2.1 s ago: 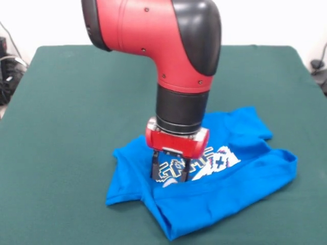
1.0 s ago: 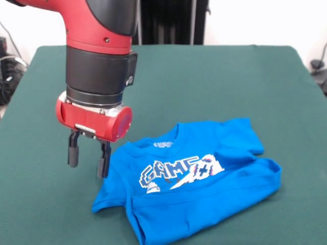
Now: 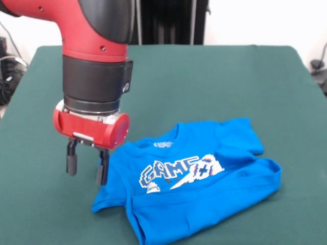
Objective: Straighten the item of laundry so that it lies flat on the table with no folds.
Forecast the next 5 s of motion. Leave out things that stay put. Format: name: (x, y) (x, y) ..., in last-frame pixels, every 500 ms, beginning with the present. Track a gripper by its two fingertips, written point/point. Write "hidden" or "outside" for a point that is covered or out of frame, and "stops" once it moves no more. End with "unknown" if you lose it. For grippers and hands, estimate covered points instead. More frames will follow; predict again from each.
gripper: (98, 183)/(76, 175) (99, 197)/(79, 189) (126, 206)/(105, 200) (141, 209)/(120, 203) (140, 206)/(119, 201) (129, 200)/(106, 195) (99, 192)/(77, 186) (95, 189)/(73, 183) (112, 182)/(91, 177) (117, 181)/(96, 176) (121, 185)/(100, 181)

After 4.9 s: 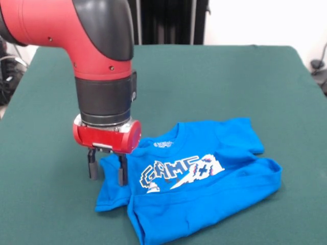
blue T-shirt: (188, 178) (188, 178) (188, 178) (187, 178) (188, 177) (203, 175) (216, 174) (215, 176) (211, 174) (210, 174) (201, 175)
gripper: (121, 186)/(101, 181) (123, 191)/(103, 186) (110, 192)/(108, 191) (108, 192)/(108, 192) (111, 185)/(111, 185) (162, 168)/(162, 168) (201, 165)/(201, 165) (192, 177)/(192, 177) (186, 183)/(165, 175) (184, 183)/(163, 174) (161, 178)/(139, 169)

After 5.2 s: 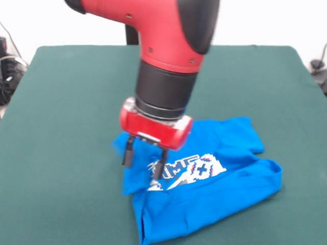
blue T-shirt: (196, 176) (191, 176) (190, 177) (190, 177) (190, 177) (190, 176) (190, 177) (191, 177) (195, 176) (213, 170) (221, 167)
gripper: (151, 179)/(129, 169) (120, 180)/(99, 170) (125, 181)/(104, 171) (132, 186)/(110, 176) (117, 190)/(98, 181) (121, 194)/(102, 186) (120, 199)/(120, 199) (120, 199)/(120, 199) (134, 190)/(134, 190) (172, 156)/(172, 156) (211, 141)/(211, 141)

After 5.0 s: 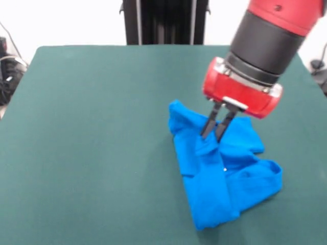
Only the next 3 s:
blue T-shirt: (221, 166) (221, 169) (220, 172) stops
gripper: (206, 141)/(206, 141) (217, 154)/(217, 154) (208, 173)/(208, 173) (219, 184)/(219, 184) (240, 197)/(222, 180) (252, 184)/(231, 166) (250, 178)/(226, 161)

